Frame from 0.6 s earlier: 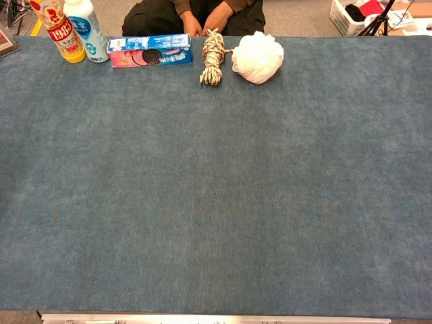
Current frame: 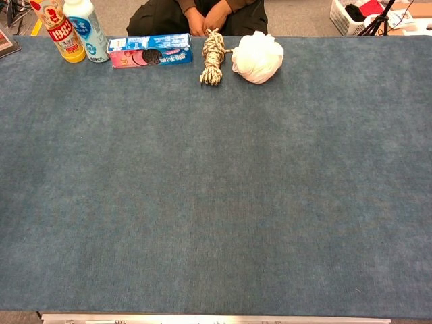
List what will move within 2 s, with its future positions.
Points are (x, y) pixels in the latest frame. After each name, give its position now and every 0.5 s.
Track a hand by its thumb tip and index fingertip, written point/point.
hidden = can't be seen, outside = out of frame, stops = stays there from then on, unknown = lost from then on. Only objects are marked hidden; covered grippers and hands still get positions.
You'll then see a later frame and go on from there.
left robot hand: outside (62, 139)/(81, 76) (125, 154)/(161, 95) (136, 151)/(178, 93) (140, 156)/(184, 99)

